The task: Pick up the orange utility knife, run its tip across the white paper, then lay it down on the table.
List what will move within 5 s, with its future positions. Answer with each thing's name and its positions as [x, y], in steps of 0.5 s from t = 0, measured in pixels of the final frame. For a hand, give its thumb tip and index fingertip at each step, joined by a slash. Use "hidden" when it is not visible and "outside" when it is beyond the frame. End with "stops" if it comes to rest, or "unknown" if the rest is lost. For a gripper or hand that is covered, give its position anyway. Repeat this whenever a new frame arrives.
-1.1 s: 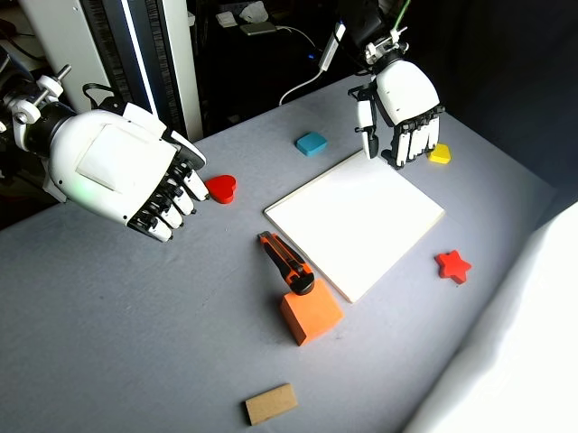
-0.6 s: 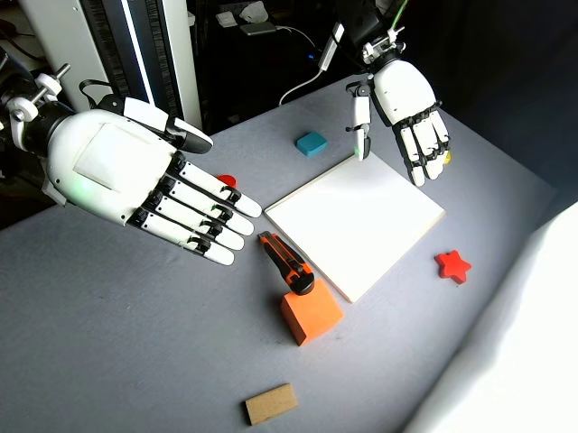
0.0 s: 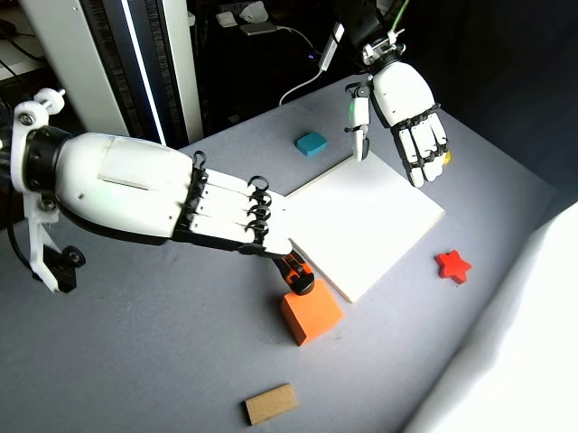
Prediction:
orange and black utility knife: [287, 262] [287, 262] [287, 262] [287, 262] [287, 262] [284, 264] [280, 266] [284, 257] [328, 242] [349, 205] [345, 208]
orange cube: [311, 312] [311, 312] [311, 312] [311, 312] [311, 312] [300, 318] [281, 328] [267, 334] stops
left robot hand: [201, 197]/[289, 206] [217, 246]/[303, 213] [255, 254]/[324, 234] [269, 267]/[333, 256] [279, 272]/[339, 261] [279, 275]/[323, 263] [278, 280]/[299, 265] [285, 283]/[303, 260] [340, 281]/[348, 240] [394, 236]/[368, 197] [390, 217]/[360, 195]
right robot hand: [359, 160]/[418, 186] [366, 161]/[425, 186] [360, 162]/[423, 187] [356, 165]/[418, 191] [357, 166]/[422, 191] [357, 167]/[422, 192] [354, 169]/[417, 195] [352, 170]/[417, 197] stops

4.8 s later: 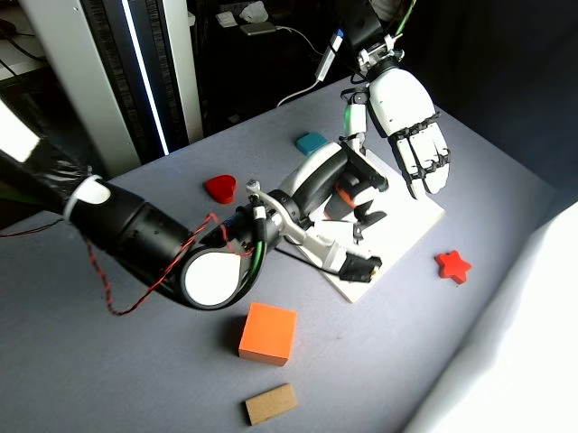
orange and black utility knife: [338, 204] [355, 214] [356, 213] [358, 218] [360, 223] [349, 216] [330, 202] [321, 194] [289, 220] [242, 251] [249, 255]
left robot hand: [384, 214]/[354, 191] [400, 222]/[369, 200] [400, 218]/[370, 199] [403, 225]/[373, 204] [406, 232]/[376, 209] [394, 225]/[365, 203] [372, 209]/[346, 189] [356, 215]/[336, 185] [300, 258]/[301, 218] [232, 292]/[249, 254] [233, 278]/[262, 249]
right robot hand: [355, 169]/[419, 198] [349, 172]/[413, 202] [347, 173]/[410, 204] [346, 173]/[408, 204] stops

